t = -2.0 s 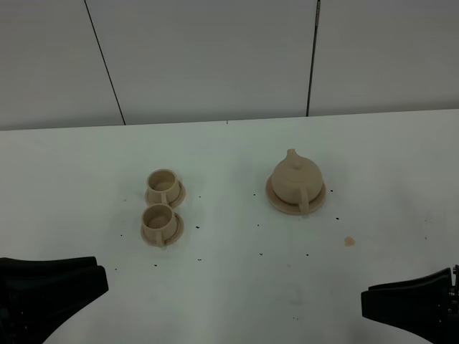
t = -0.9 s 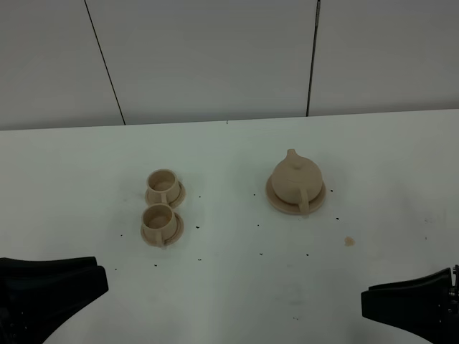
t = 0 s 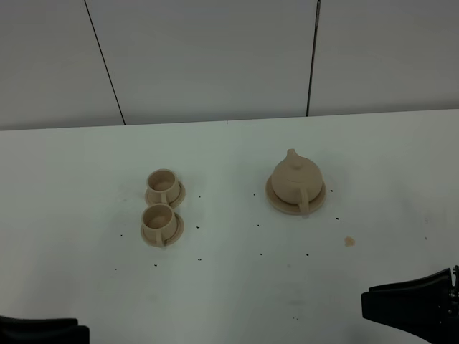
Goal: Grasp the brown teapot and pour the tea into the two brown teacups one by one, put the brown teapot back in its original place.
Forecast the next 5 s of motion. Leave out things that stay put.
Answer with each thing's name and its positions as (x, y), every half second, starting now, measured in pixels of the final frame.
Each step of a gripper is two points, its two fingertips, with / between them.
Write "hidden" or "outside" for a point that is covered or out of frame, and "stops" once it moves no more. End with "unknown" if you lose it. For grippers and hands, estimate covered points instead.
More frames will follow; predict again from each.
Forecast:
right gripper: (362, 305)/(369, 298) (362, 305)/(369, 298) (363, 308)/(370, 300) (363, 309)/(370, 301) (363, 309)/(370, 301) (363, 309)/(370, 302) (363, 310)/(370, 302) (364, 302)/(371, 295) (379, 238)/(382, 236) (394, 212)/(397, 210) (371, 183)/(377, 184)

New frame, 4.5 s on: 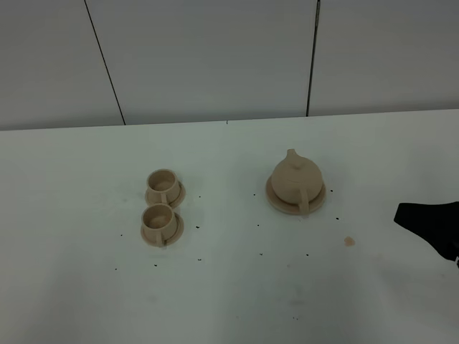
right gripper: (395, 214)/(398, 211) (372, 184)/(378, 185) (349, 155)/(357, 158) (325, 154)/(338, 157) (301, 152)/(319, 155) (296, 167)/(319, 169) (303, 176)/(328, 175) (306, 181)/(331, 178) (292, 204)/(318, 201) (291, 198)/(317, 195) (296, 193)/(321, 189)

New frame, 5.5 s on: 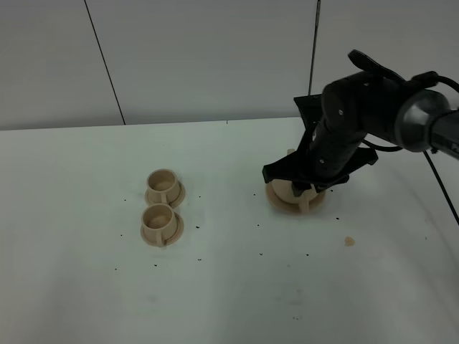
right gripper: (296, 195)/(320, 191) (292, 199)/(313, 195) (293, 203)/(314, 198) (294, 205)/(314, 201) (297, 209)/(312, 206) (298, 209)/(311, 207) (300, 208)/(310, 206) (301, 208)/(310, 206) (300, 205)/(309, 203) (299, 201)/(308, 199) (300, 197)/(309, 194)

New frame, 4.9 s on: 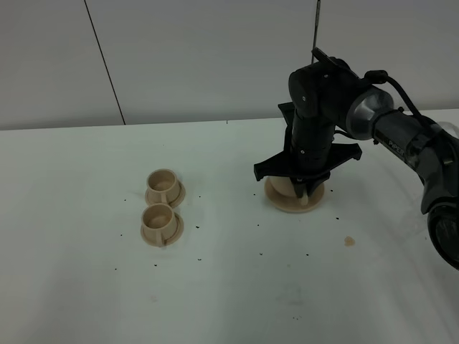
right gripper: (300, 198)/(309, 196) (300, 193)/(310, 190) (296, 196)/(310, 193) (292, 200)/(310, 196) (288, 203)/(310, 199) (286, 209)/(309, 205) (287, 212)/(308, 208) (289, 211)/(312, 207) (294, 209)/(317, 204) (299, 207)/(322, 201) (301, 206)/(324, 200)

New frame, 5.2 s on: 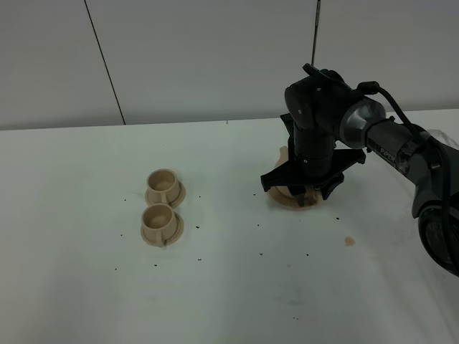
right gripper: (301, 206)/(325, 199) (296, 207)/(323, 199) (301, 209)/(329, 201) (302, 200)/(329, 190) (302, 192)/(329, 181) (304, 194)/(328, 183) (303, 199)/(324, 190) (303, 199)/(321, 191) (305, 195)/(322, 188) (309, 195)/(320, 189) (311, 194)/(320, 189)

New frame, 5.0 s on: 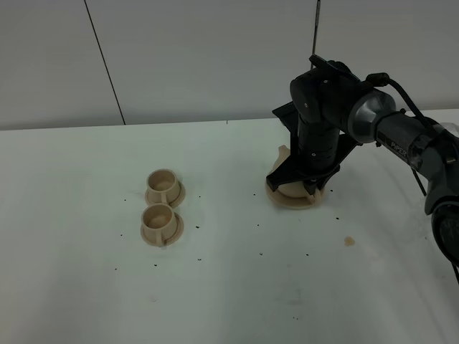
brown teapot: (297, 176) (296, 174) (286, 161) (276, 148) (250, 145) (213, 163) (199, 178) (193, 190) (187, 192) (182, 195) (178, 199)
right gripper: (311, 194)/(320, 189) (311, 193)/(320, 189) (303, 180)/(311, 176) (294, 167)/(302, 162) (274, 162)/(280, 158) (242, 175)/(247, 171) (229, 187)/(231, 182) (223, 196)/(223, 191) (217, 197)/(216, 191) (212, 198)/(209, 192) (207, 200)/(205, 194)

